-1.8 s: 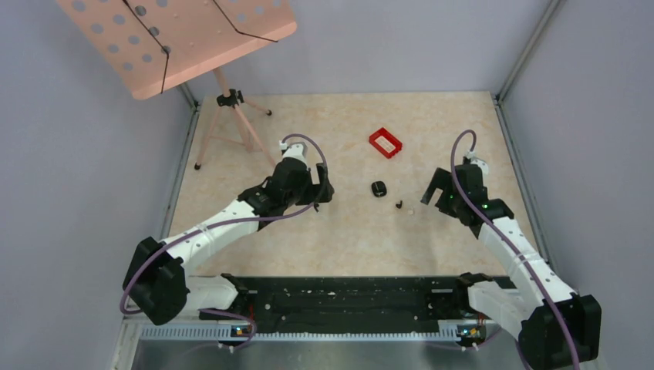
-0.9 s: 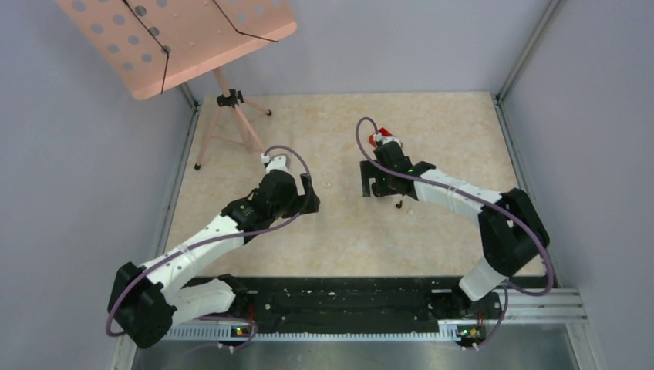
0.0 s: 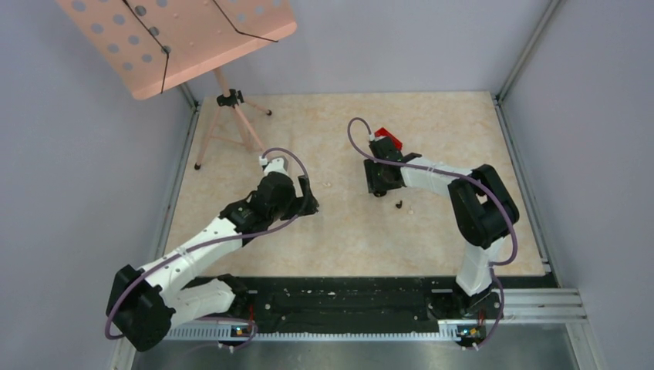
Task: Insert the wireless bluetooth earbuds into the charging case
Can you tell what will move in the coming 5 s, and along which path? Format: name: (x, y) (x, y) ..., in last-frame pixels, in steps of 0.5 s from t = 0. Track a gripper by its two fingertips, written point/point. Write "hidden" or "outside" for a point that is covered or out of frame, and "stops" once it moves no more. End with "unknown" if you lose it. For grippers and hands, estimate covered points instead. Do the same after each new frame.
black charging case: (379, 189) (376, 194) (372, 192) (368, 191) (366, 191) (365, 191) (363, 192) (360, 188) (360, 179) stops
robot's left gripper: (289, 207)/(316, 202) (298, 206)/(320, 198) (329, 201)/(347, 197) (341, 197)/(357, 196) (351, 196)/(366, 196) (356, 193)/(367, 192) (360, 191)/(363, 190) (354, 187)/(355, 186) (356, 182)/(357, 181) stops
robot's right gripper: (371, 190)/(384, 187) (369, 193)/(381, 191) (366, 190)/(375, 196) (364, 184)/(371, 194) (363, 184)/(369, 193) (360, 184)/(366, 193) (359, 181)/(371, 197) (377, 178)/(391, 183) (377, 188)/(383, 187) (371, 182)/(371, 182) (363, 176)/(362, 178)

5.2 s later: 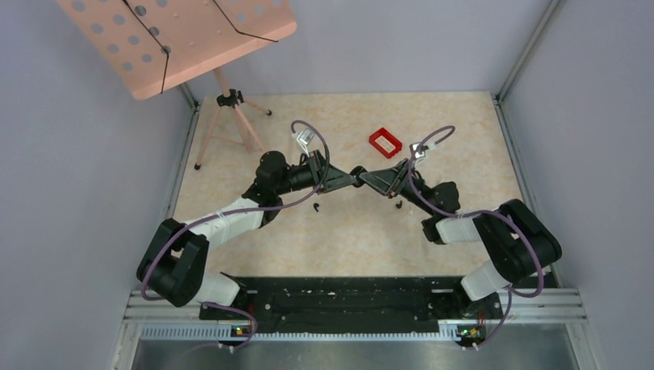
black charging case: (359, 177) (356, 179) (353, 190) (351, 195) (351, 195) (351, 196) (350, 193) (348, 193) (340, 198) stops
robot's left gripper: (355, 180)/(356, 179) (351, 182)/(354, 180) (336, 185)/(345, 184) (344, 194)/(348, 194) (349, 197)/(351, 197) (349, 196)/(350, 195) (347, 192)/(348, 191) (345, 192)/(347, 191) (339, 197)/(342, 195) stops
robot's right gripper: (360, 174)/(359, 175) (358, 176)/(357, 176) (355, 187)/(355, 186) (353, 195)/(353, 194) (352, 197)/(352, 196) (353, 196)/(354, 193) (356, 193)/(358, 190) (358, 194)/(363, 191) (389, 186)/(400, 187) (395, 209)/(407, 212) (395, 205)/(403, 207)

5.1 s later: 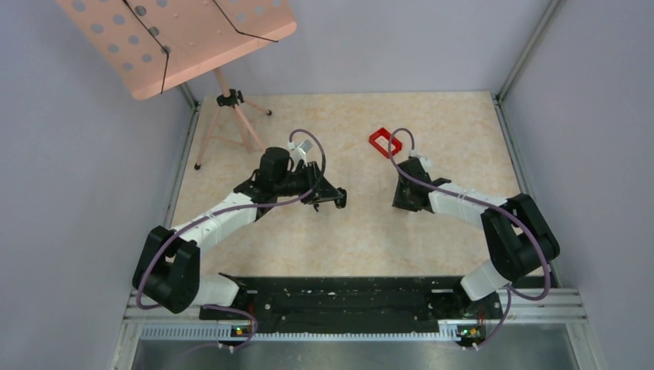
black charging case: (340, 198) (340, 197) (339, 195) (338, 194) (338, 192) (337, 191) stops
robot's left gripper: (338, 197)/(341, 195) (341, 201)/(344, 200) (343, 203)/(345, 203) (342, 197)/(344, 198) (340, 186)/(342, 187) (340, 185)/(342, 186) (340, 186)/(343, 188) (338, 186)/(340, 188) (332, 186)/(336, 188) (328, 179)/(332, 180) (335, 181)/(338, 183)
robot's right gripper: (395, 203)/(402, 205) (396, 202)/(399, 202) (380, 206)/(382, 205) (370, 202)/(372, 202) (364, 203)/(365, 204) (358, 202)/(360, 203) (355, 201)/(356, 201) (357, 194)/(358, 195) (363, 194)/(363, 195) (364, 190)/(363, 192) (363, 184)/(362, 186)

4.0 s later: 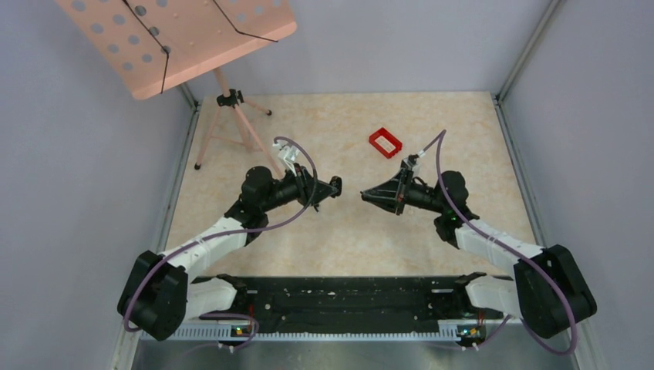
black earbud: (363, 193) (361, 193) (360, 192) (359, 192) (357, 192) (356, 191) (355, 191) (353, 191) stops
robot's right gripper: (363, 194)/(363, 195) (364, 190)/(363, 192) (364, 186)/(363, 188) (356, 185)/(356, 187) (350, 187)/(349, 189) (347, 185)/(346, 187) (346, 185)/(346, 187) (346, 186)/(345, 188) (348, 189)/(347, 191) stops

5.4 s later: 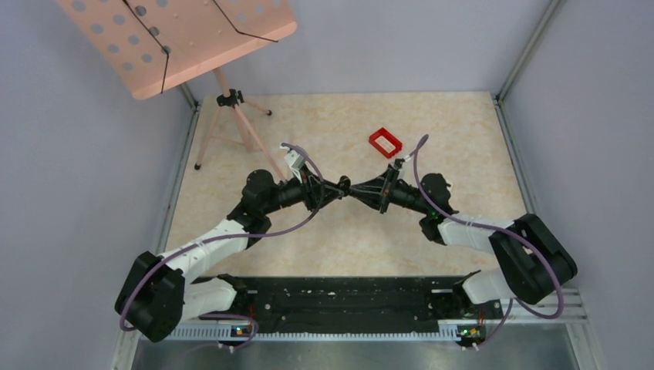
black charging case: (343, 186) (343, 185) (342, 183) (342, 182) (342, 184) (343, 190) (347, 197) (348, 201) (346, 203) stops
black earbud: (348, 189) (348, 187) (347, 184) (346, 182) (346, 184) (347, 190) (350, 196) (351, 201) (350, 203) (349, 205) (353, 212)
robot's left gripper: (341, 188)/(343, 191) (341, 189)/(344, 192) (341, 187)/(344, 191) (340, 184)/(343, 187) (340, 185)/(343, 188) (342, 191)/(345, 193) (345, 200)/(346, 201) (347, 200)/(348, 200) (344, 203)/(346, 204) stops
robot's right gripper: (349, 189)/(349, 191) (347, 188)/(347, 190) (346, 185)/(345, 187) (344, 181)/(344, 183) (344, 181)/(343, 184) (347, 188)/(346, 191) (350, 197)/(349, 201) (351, 196)/(350, 200) (350, 202)/(350, 204) stops

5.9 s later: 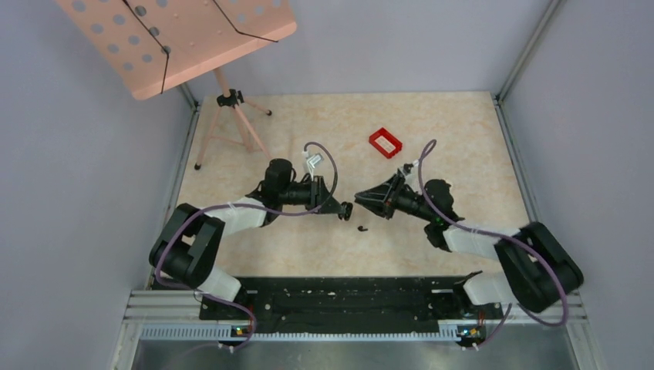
black charging case: (345, 211) (338, 214) (330, 217) (327, 219) (326, 220) (326, 221) (328, 221) (336, 211) (340, 196) stops
black earbud: (362, 229) (362, 229) (362, 229) (362, 229) (362, 229) hidden hidden (352, 196) (348, 190) stops
robot's left gripper: (343, 209)/(345, 210) (337, 219)/(339, 217) (325, 214)/(327, 212) (325, 216)/(327, 214) (324, 218)/(327, 216) (324, 219)/(327, 217) (325, 221)/(327, 219) (333, 208)/(334, 205) (336, 193)/(337, 191) stops
robot's right gripper: (355, 194)/(355, 198) (370, 211)/(375, 210) (363, 226)/(371, 222) (356, 227)/(364, 224) (355, 228)/(361, 226) (356, 227)/(359, 226) (354, 208)/(357, 208) (351, 192)/(352, 192) (351, 186)/(351, 186) (348, 184)/(348, 185) (347, 179)/(347, 180)

